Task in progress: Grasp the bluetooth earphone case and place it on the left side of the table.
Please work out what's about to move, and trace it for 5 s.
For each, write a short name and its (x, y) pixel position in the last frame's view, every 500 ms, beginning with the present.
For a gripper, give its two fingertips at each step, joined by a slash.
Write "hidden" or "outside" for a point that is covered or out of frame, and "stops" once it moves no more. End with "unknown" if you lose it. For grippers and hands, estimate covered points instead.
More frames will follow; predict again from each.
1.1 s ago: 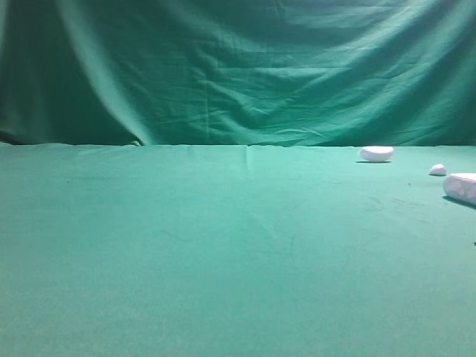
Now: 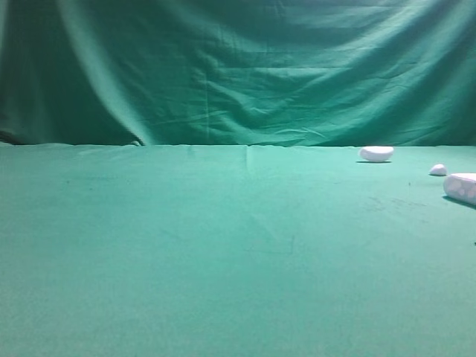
white earphone case: (469, 189) (469, 189) (469, 189) (469, 189) (469, 189) (469, 189) (460, 178) (378, 114) (132, 95) (48, 179) (45, 183)
black robot gripper: outside outside outside outside outside (462, 169)/(475, 165) (444, 187)/(469, 181) (350, 118)/(400, 110) (107, 99)/(153, 99) (20, 176)/(75, 173) (22, 123)/(81, 124)

